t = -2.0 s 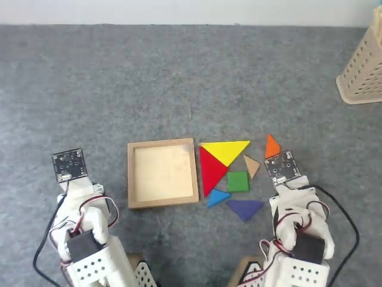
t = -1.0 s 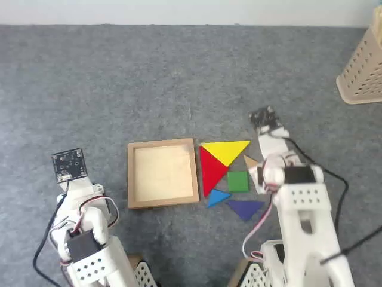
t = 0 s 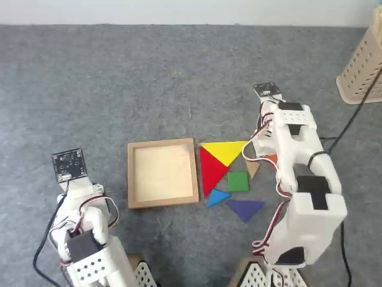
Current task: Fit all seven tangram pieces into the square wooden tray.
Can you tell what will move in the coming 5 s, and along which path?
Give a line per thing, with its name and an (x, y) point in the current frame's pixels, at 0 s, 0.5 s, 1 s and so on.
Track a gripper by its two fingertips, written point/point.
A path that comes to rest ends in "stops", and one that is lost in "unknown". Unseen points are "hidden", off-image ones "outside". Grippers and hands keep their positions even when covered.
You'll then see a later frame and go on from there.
right gripper: (272, 146)/(267, 148) (260, 153)/(255, 154) (248, 159)/(243, 161) (240, 163)/(235, 165) stops

